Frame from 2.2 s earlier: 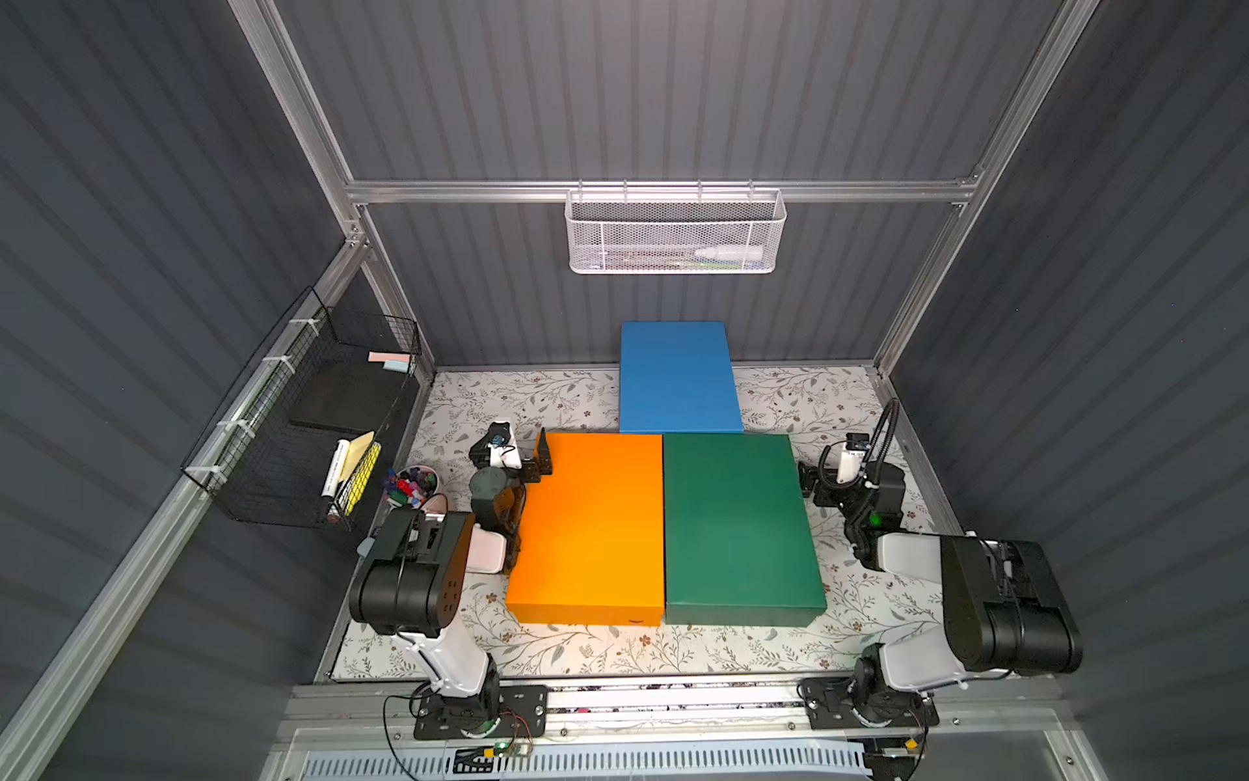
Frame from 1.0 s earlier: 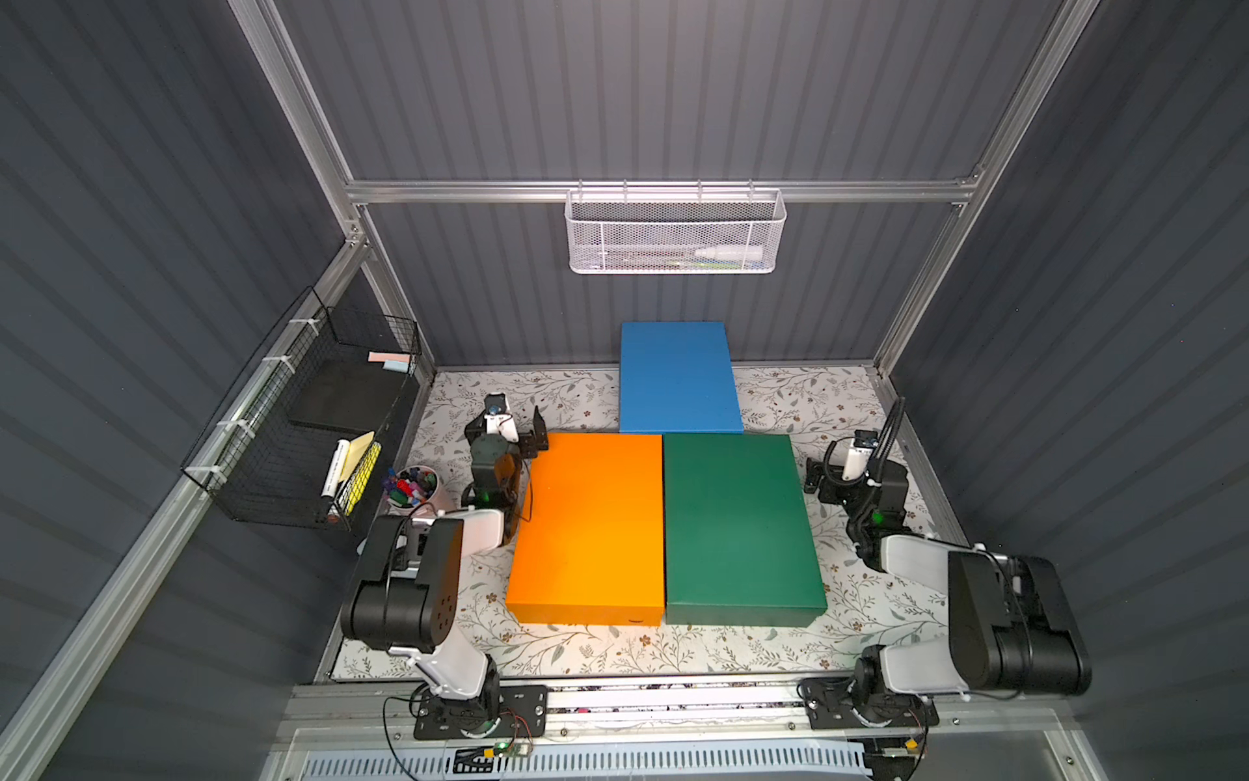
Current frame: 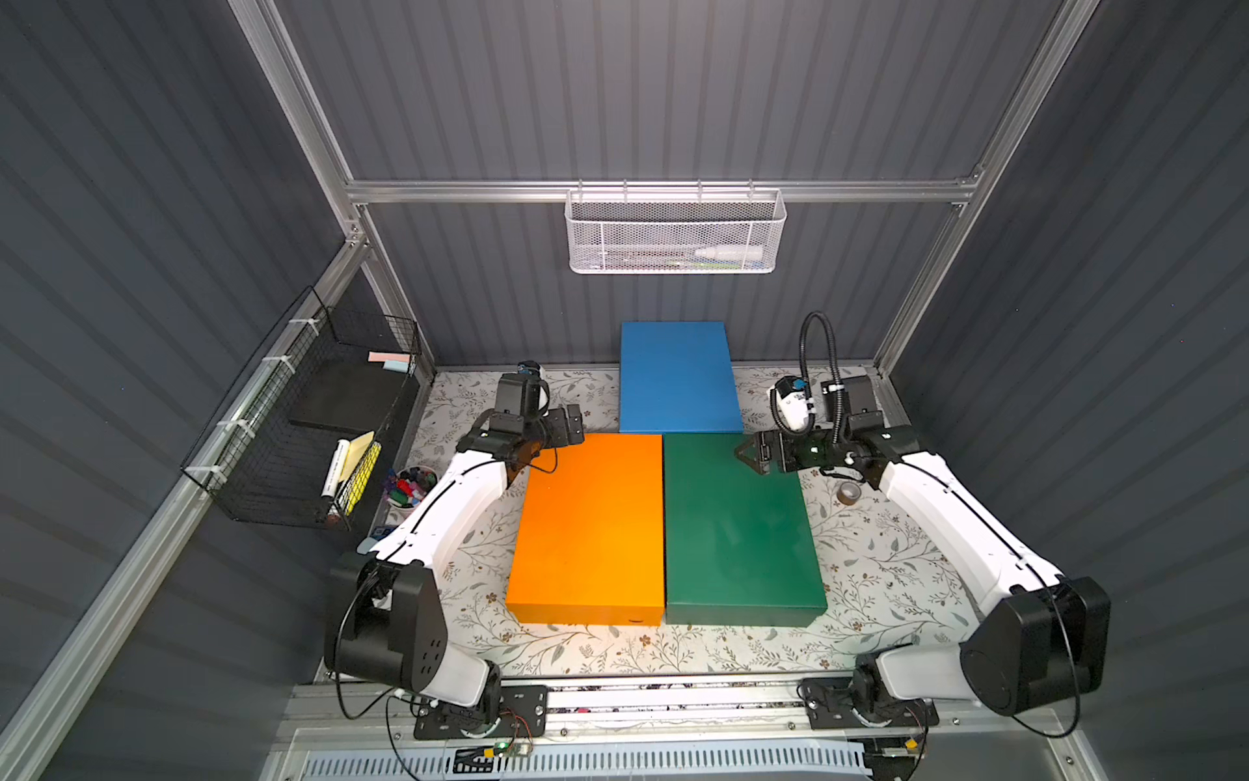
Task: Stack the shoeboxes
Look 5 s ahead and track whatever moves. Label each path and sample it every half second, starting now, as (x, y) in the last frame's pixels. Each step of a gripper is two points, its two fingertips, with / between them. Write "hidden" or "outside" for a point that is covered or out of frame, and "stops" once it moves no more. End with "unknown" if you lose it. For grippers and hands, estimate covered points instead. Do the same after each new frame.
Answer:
green shoebox: (740, 527) (740, 527) (740, 527) (740, 527) (745, 530) (752, 535) (759, 537) (789, 537) (804, 539) stops
robot's left gripper: (531, 424)/(576, 417) (511, 451)/(557, 441) (521, 460)/(565, 451) (594, 450)/(639, 448) (662, 467)/(705, 469) (678, 469)/(722, 473) (688, 480)/(733, 486) (725, 468)/(767, 477) (733, 447)/(777, 460) (616, 400)/(664, 400) (539, 421)/(584, 411)
robot's right gripper: (737, 452)/(772, 446) (729, 456)/(768, 450) (754, 463)/(798, 458) (759, 460)/(801, 460) (759, 464)/(800, 468) (781, 462)/(823, 470) (781, 469)/(822, 480) (816, 466)/(858, 484) (839, 462)/(886, 480) (771, 466)/(814, 461) (694, 564)/(718, 528)

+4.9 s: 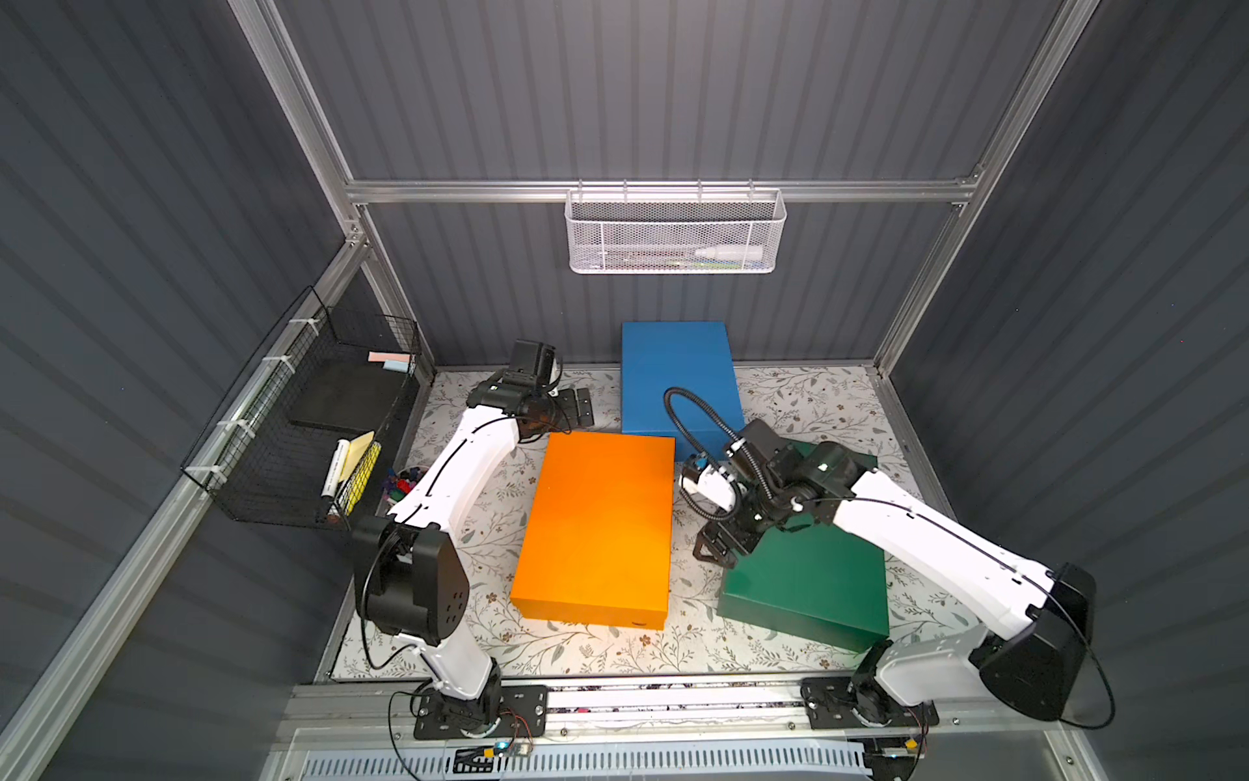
robot's left gripper: (542, 421)/(587, 411) (548, 432)/(589, 423) (549, 410)/(589, 402) (504, 400)/(551, 389) (485, 487)/(528, 454) (474, 532)/(511, 485) (492, 574)/(523, 524) (505, 583)/(532, 533) (494, 566)/(522, 517) (487, 557)/(514, 507) (479, 544)/(509, 497)
robot's right gripper: (696, 554)/(722, 521) (676, 596)/(686, 569) (635, 596)/(648, 564) (652, 538)/(673, 507) (628, 479)/(655, 463) (633, 472)/(661, 462) (630, 461)/(659, 449) (626, 459)/(654, 446) (634, 492)/(664, 477) (635, 458)/(668, 442) (631, 492)/(663, 482)

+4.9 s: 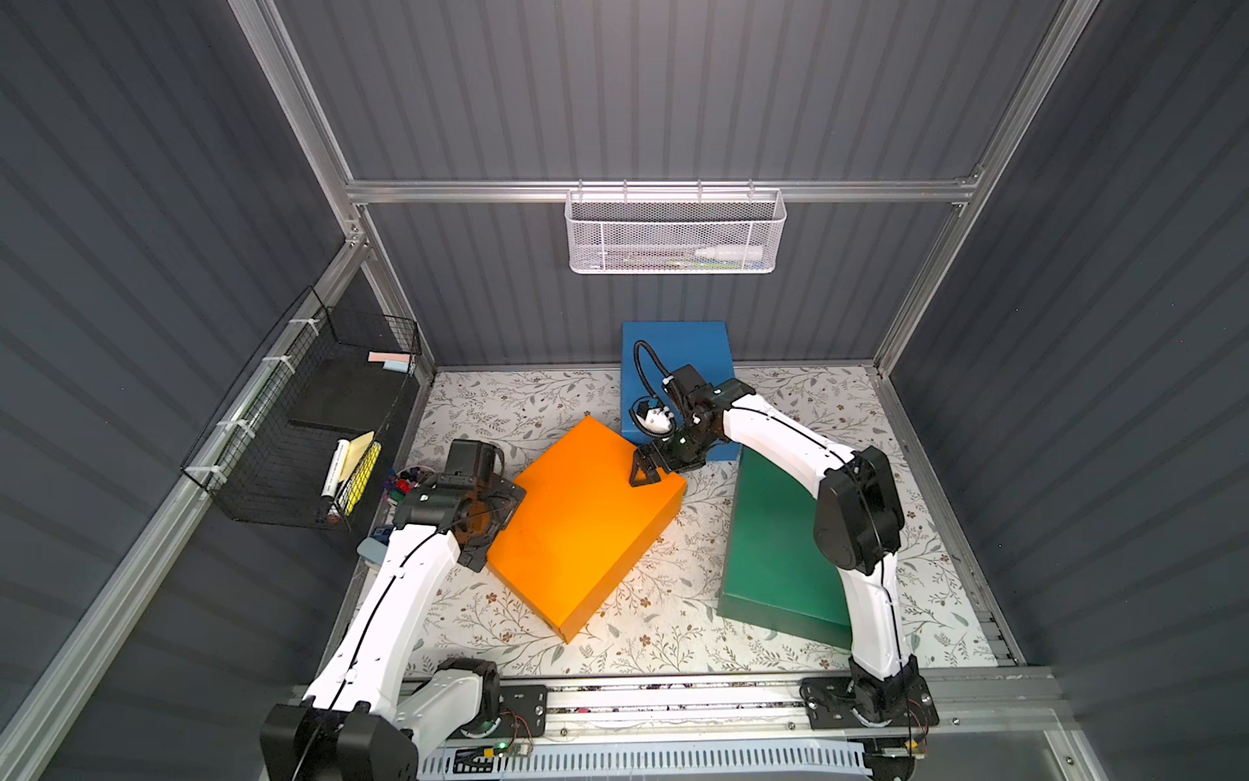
orange shoebox: (584, 527) (566, 551) (566, 551) (568, 551) (571, 549) (592, 541) stops
robot's left gripper: (482, 547)/(510, 499) (456, 513)/(491, 468) (428, 543)/(465, 498) (449, 549)/(485, 506) (465, 519)/(502, 483) (503, 487)/(545, 463) (516, 460)/(557, 439) (564, 377)/(606, 363) (611, 392)/(646, 380) (620, 398)/(652, 383) (605, 384)/(638, 369)
robot's right gripper: (631, 483)/(663, 474) (634, 529)/(666, 516) (618, 473)/(650, 461) (615, 492)/(647, 483) (629, 521)/(663, 511) (650, 545)/(688, 531) (673, 500)/(714, 482) (712, 408)/(753, 410) (705, 386)/(737, 397) (697, 389)/(725, 406) (682, 377)/(710, 396)

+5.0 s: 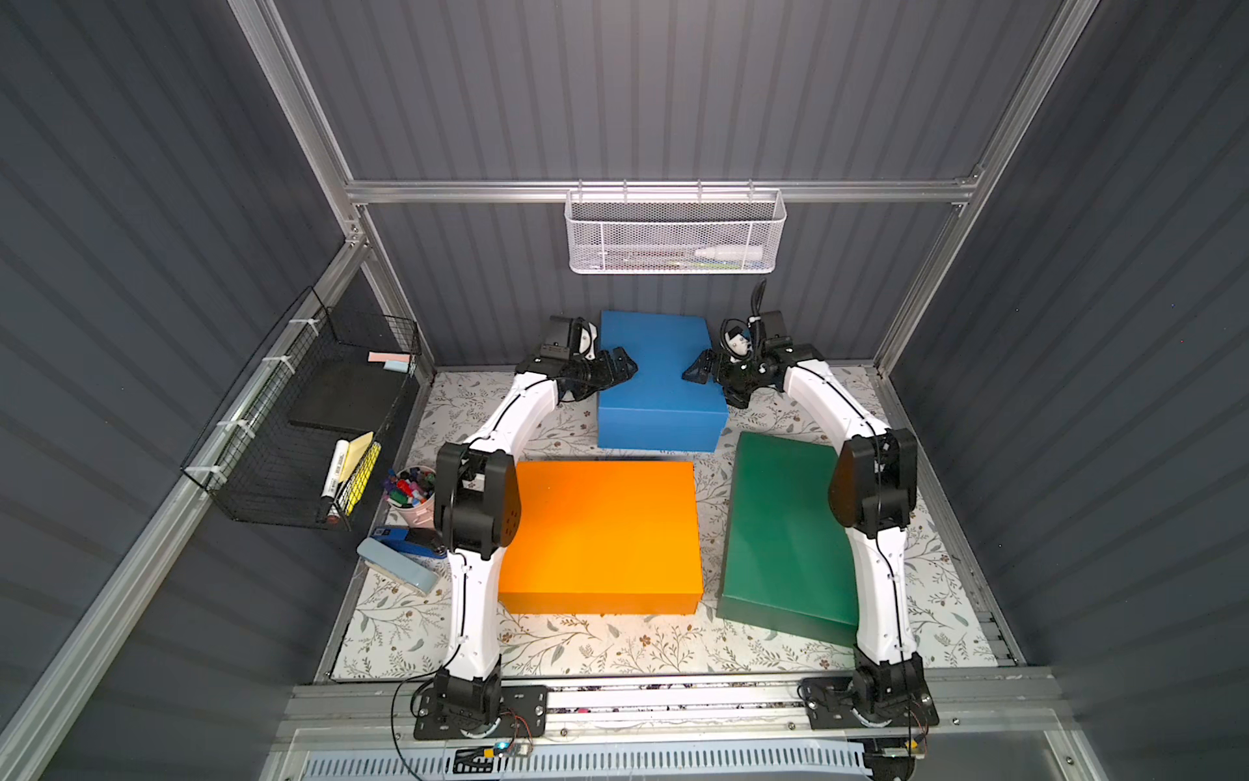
blue shoebox: (660, 381) (648, 367) (617, 405) (594, 445) (581, 476) (580, 480) (580, 480) (580, 480) (582, 481) stops
robot's left gripper: (604, 382)/(637, 366) (588, 368)/(625, 352) (562, 420)/(604, 400) (571, 505)/(613, 481) (548, 533)/(593, 506) (521, 540)/(569, 511) (501, 508)/(557, 483) (536, 401)/(592, 395) (488, 384)/(536, 374) (497, 411)/(542, 401) (494, 427)/(540, 416)
robot's right gripper: (681, 376)/(709, 395) (673, 359)/(698, 381) (652, 386)/(679, 404) (641, 412)/(666, 422) (628, 438)/(649, 437) (632, 457)/(650, 446) (633, 459)/(650, 445) (633, 459)/(650, 443) (634, 460)/(652, 442) (642, 449)/(665, 433) (678, 426)/(706, 421)

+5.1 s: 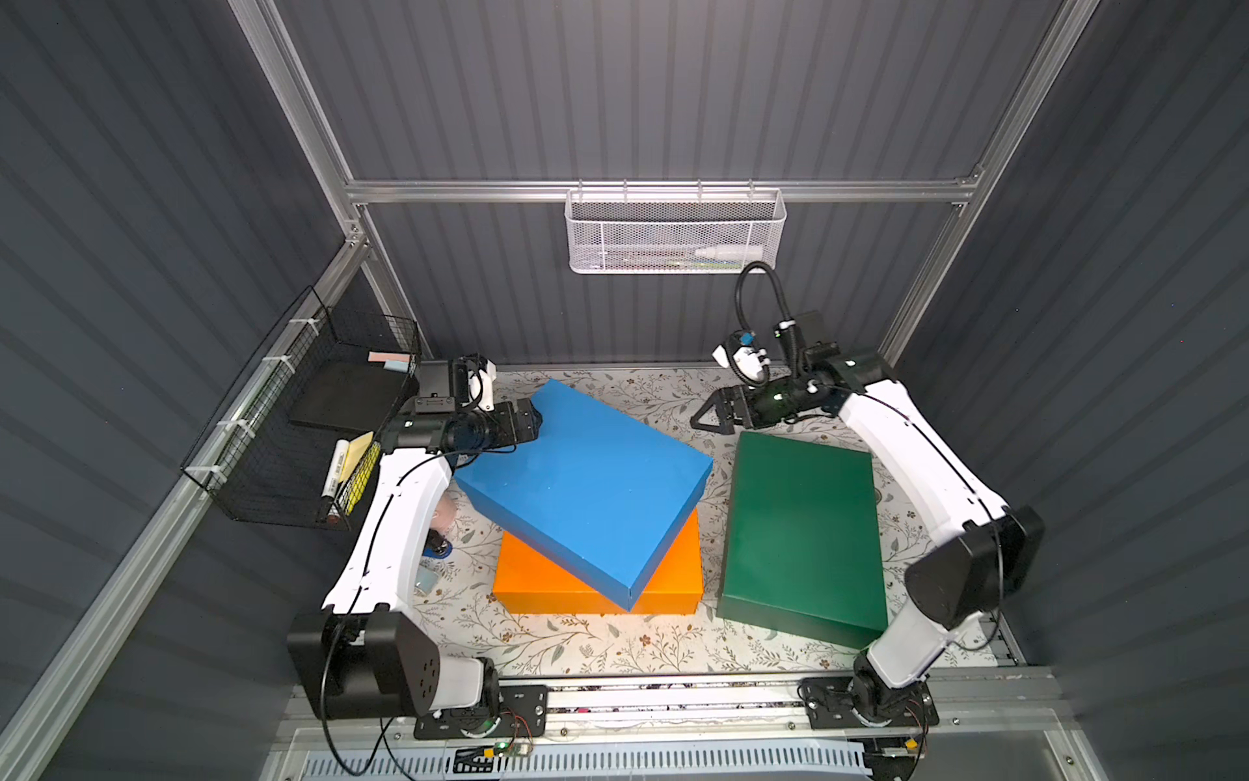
robot's left gripper: (494, 430)/(539, 419) (484, 454)/(532, 440) (478, 478)/(526, 456) (477, 490)/(522, 468) (475, 500)/(522, 474) (479, 505)/(524, 479) (494, 493)/(531, 471) (476, 512)/(518, 479) (456, 521)/(503, 486) (446, 480)/(494, 447) (429, 466)/(475, 435)
robot's right gripper: (691, 424)/(720, 420) (695, 482)/(721, 481) (675, 491)/(703, 491) (668, 488)/(696, 490) (671, 489)/(701, 489) (677, 502)/(708, 501) (667, 488)/(697, 491) (661, 486)/(690, 486) (662, 488)/(691, 487) (669, 489)/(701, 487) (667, 482)/(697, 478)

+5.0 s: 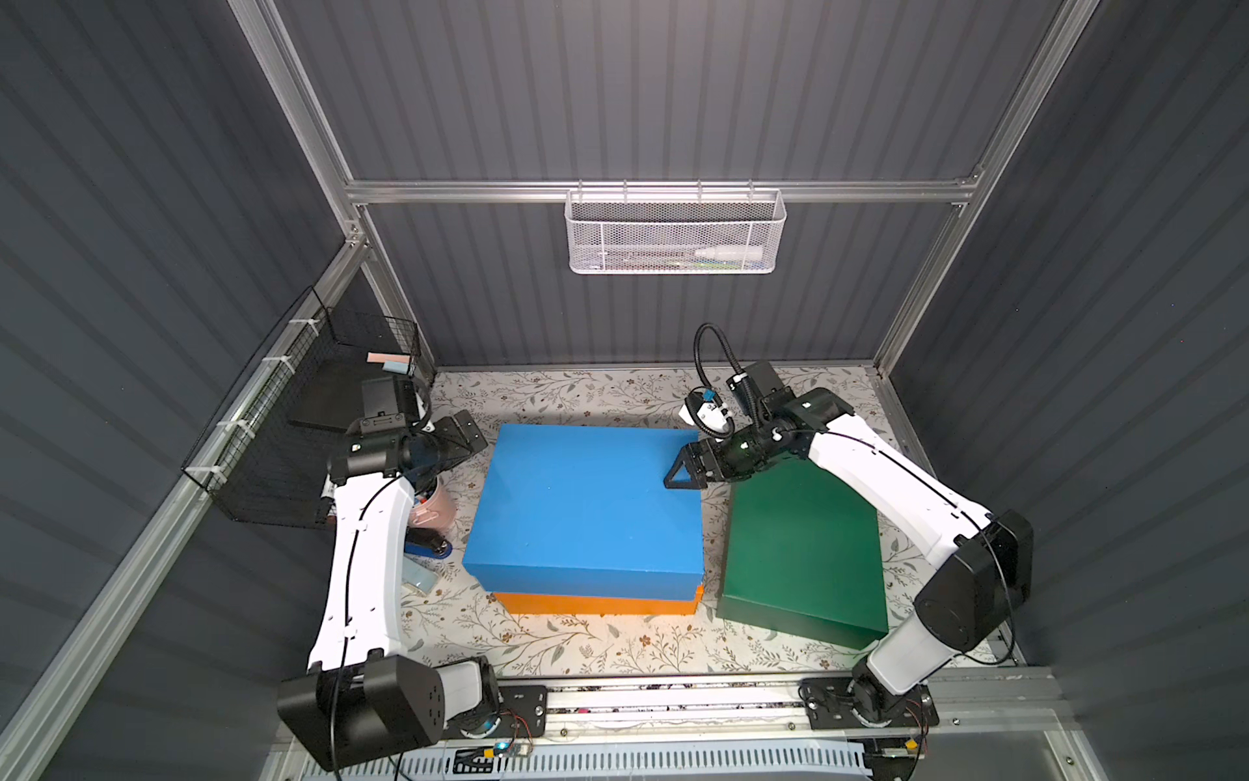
blue shoebox: (589, 512) (589, 512) (589, 512) (589, 512) (595, 512) (603, 514) (599, 514) (591, 514) (595, 495) stops
robot's left gripper: (429, 466)/(475, 435) (435, 460)/(475, 436) (456, 443)/(461, 440) (459, 460)/(460, 460) (460, 473)/(464, 470) (474, 488)/(478, 485) (469, 505)/(472, 503) (482, 517)/(484, 516) (497, 500)/(498, 499) (507, 479)/(508, 478) (493, 496)/(503, 489)
robot's right gripper: (667, 482)/(697, 478) (695, 453)/(726, 450) (726, 476)/(726, 477) (712, 493)/(712, 493) (711, 497)/(711, 497) (712, 502)/(712, 502) (710, 510)/(710, 510) (698, 515)/(698, 515) (688, 493)/(688, 493) (691, 478)/(691, 478) (692, 499)/(693, 500)

